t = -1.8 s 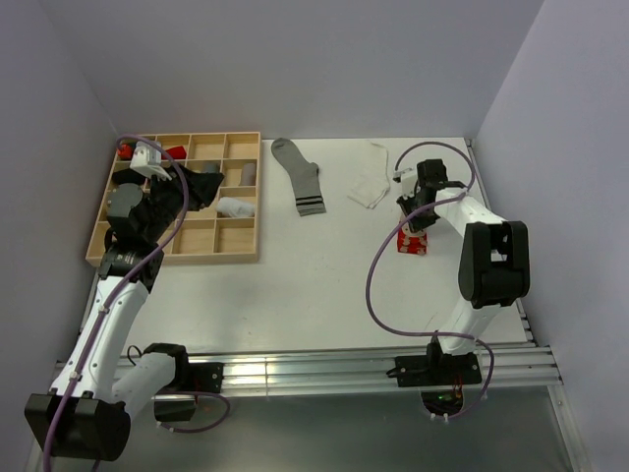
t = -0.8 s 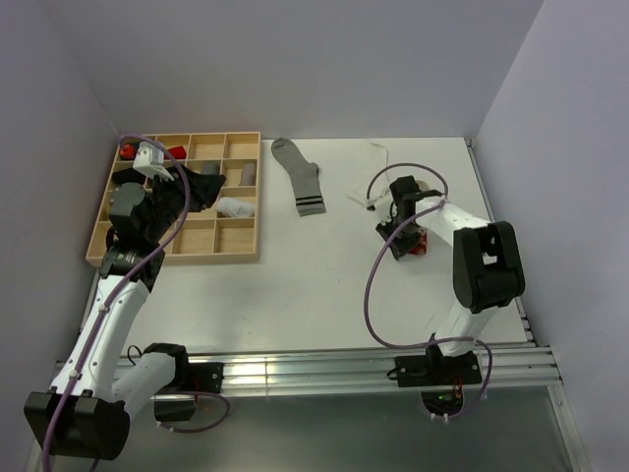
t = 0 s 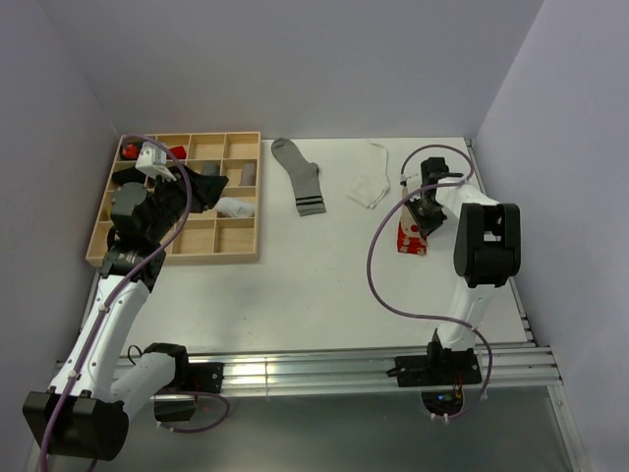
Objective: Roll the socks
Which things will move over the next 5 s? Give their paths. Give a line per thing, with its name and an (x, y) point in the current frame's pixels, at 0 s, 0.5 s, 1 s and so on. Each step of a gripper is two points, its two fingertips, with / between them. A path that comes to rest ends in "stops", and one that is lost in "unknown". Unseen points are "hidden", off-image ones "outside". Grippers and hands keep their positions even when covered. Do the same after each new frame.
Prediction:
beige and red sock: (415, 217) (389, 232) (362, 247) (351, 245) (348, 243) (348, 243) (348, 243) (348, 242) (349, 244) (353, 252) (356, 253)
robot's left gripper: (213, 177)/(225, 177) (215, 179)/(227, 178) (216, 179)/(228, 178) (217, 179)/(229, 178) (216, 179)/(228, 178) (214, 178)/(227, 178) (214, 178)/(227, 178) (217, 179)/(229, 179) (254, 193)/(263, 194) (307, 232)/(316, 239) (332, 258)/(339, 267)
robot's right gripper: (423, 236)/(426, 234) (419, 246)/(421, 244) (375, 267)/(377, 265) (352, 260)/(355, 258) (355, 258)/(361, 247) (350, 278)/(354, 261) (343, 284)/(346, 266) (342, 274)/(343, 268) (345, 273)/(345, 271) (350, 285)/(351, 285) (352, 283)/(352, 283)

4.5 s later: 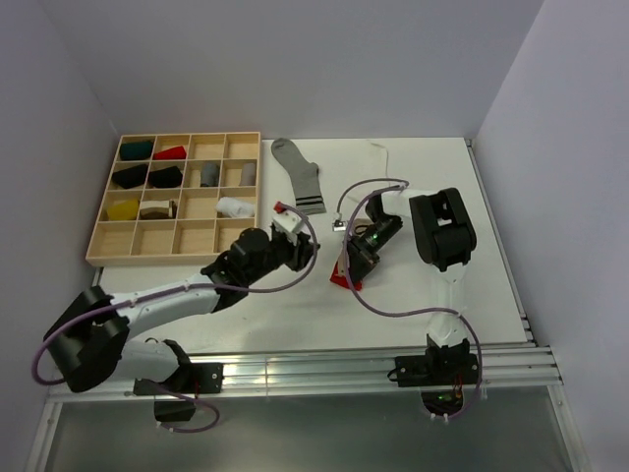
beige and red sock: (353, 253) (356, 253) (357, 253) (358, 253) (358, 253) (359, 252) (360, 248) (347, 250) (336, 262) stops
robot's left gripper: (310, 236)/(319, 243) (333, 258)/(340, 267) (341, 263)/(348, 273) (344, 267)/(349, 275) (345, 270)/(350, 278) (347, 271)/(349, 273) (350, 268)/(350, 268) (342, 270)/(343, 271) (326, 288)/(327, 288) stops
robot's right gripper: (351, 285)/(351, 284) (352, 283)/(352, 283) (352, 283)/(353, 283) (353, 282)/(354, 282) (354, 282)/(354, 282) (354, 281)/(355, 281) (358, 266)/(364, 264) (377, 247)/(386, 244) (375, 254)/(383, 245) (344, 291)/(346, 276) (336, 308)/(335, 292)

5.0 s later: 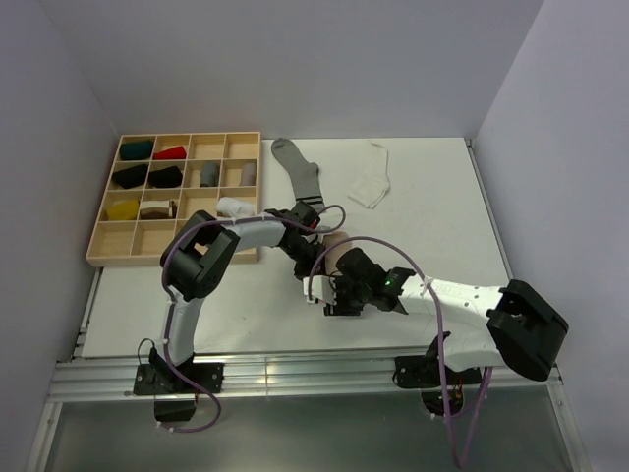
beige and red sock: (334, 265) (336, 268) (337, 271) (339, 268) (349, 268) (354, 268) (356, 267) stops
robot's left gripper: (328, 292)/(328, 292) (328, 291)/(328, 291) (323, 281)/(328, 278) (311, 251)/(316, 250) (335, 259)/(340, 262) (347, 279)/(351, 283) (348, 280)/(352, 285) (349, 283)/(353, 288) (350, 283)/(353, 288) (355, 285)/(355, 286) (355, 285)/(356, 286)
robot's right gripper: (336, 308)/(335, 291) (333, 300)/(333, 292) (336, 296)/(336, 293) (341, 295)/(341, 293) (348, 294)/(348, 294) (353, 294)/(353, 293) (354, 293)/(355, 293) (354, 293)/(355, 293) (355, 292)/(356, 292) (356, 285)/(359, 285) (366, 260)/(371, 259)

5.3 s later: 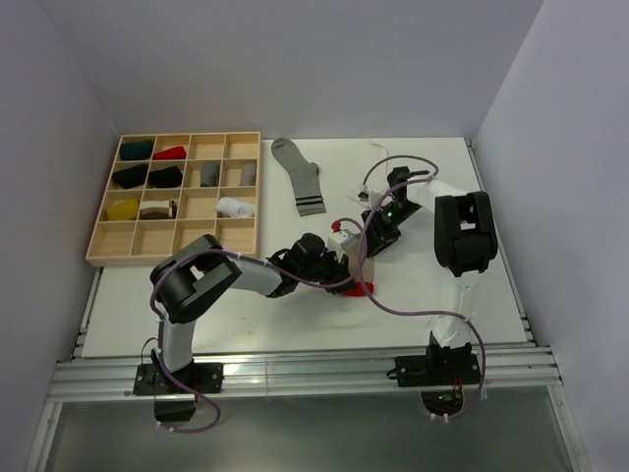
beige and red sock: (361, 265) (357, 270) (353, 278) (349, 282) (348, 278) (347, 274) (345, 274) (341, 273) (344, 273) (350, 270) (353, 270)
robot's left gripper: (355, 285)/(356, 286) (361, 289)/(362, 290) (355, 304)/(356, 304) (347, 305)/(348, 304) (346, 296)/(347, 295) (345, 296)/(346, 296) (344, 297)/(345, 296) (328, 278)/(330, 276) (313, 264)/(314, 263) (331, 256)/(339, 261) (340, 278)/(347, 291)
robot's right gripper: (366, 256)/(371, 254) (353, 253)/(358, 251) (353, 252)/(359, 250) (369, 252)/(375, 246) (361, 303)/(362, 288) (352, 311)/(352, 293) (348, 303)/(348, 295) (342, 302)/(342, 297) (347, 299)/(346, 296) (351, 293)/(350, 291) (351, 294)/(351, 293)

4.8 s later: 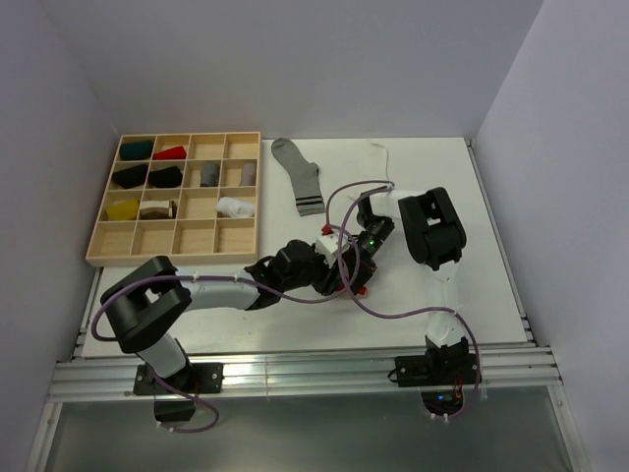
beige and red sock: (353, 270) (354, 270) (357, 269) (366, 271) (363, 276) (351, 284) (340, 290) (338, 290) (338, 290) (334, 286) (333, 279)
robot's left gripper: (339, 268)/(347, 278) (341, 281)/(348, 296) (351, 289)/(353, 296) (365, 291)/(365, 292) (366, 299)/(367, 299) (345, 302)/(346, 302) (335, 308)/(335, 308) (334, 307)/(334, 307) (334, 306)/(334, 306) (329, 301)/(331, 300) (327, 289)/(329, 287)
robot's right gripper: (352, 294)/(351, 293) (352, 294)/(352, 293) (355, 295)/(355, 294) (367, 291)/(368, 288) (375, 261)/(379, 256) (388, 249)/(394, 243) (362, 286)/(365, 273) (346, 306)/(345, 290) (342, 313)/(340, 298) (338, 303)/(338, 301) (337, 294)/(336, 291)

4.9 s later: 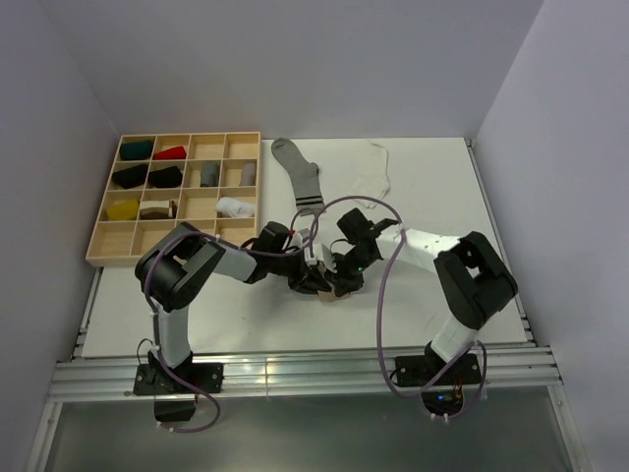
beige and red sock: (333, 278) (335, 287) (340, 290) (343, 290) (344, 290) (344, 290) (344, 290) (344, 289) (346, 287) (357, 284) (356, 283)
robot's left gripper: (328, 290)/(330, 289) (318, 281)/(321, 280) (318, 269)/(325, 273) (334, 304)/(340, 315) (339, 300)/(346, 317) (344, 297)/(350, 315) (341, 285)/(353, 314) (342, 289)/(352, 310) (346, 297)/(350, 307) (358, 290)/(362, 297) (357, 288)/(361, 293)
robot's right gripper: (337, 295)/(337, 292) (336, 297)/(335, 295) (347, 306)/(347, 304) (348, 304)/(348, 303) (348, 304)/(348, 303) (348, 304)/(348, 303) (348, 304)/(348, 303) (348, 304)/(348, 303) (349, 304)/(349, 303) (358, 284)/(358, 280) (377, 250)/(380, 244)

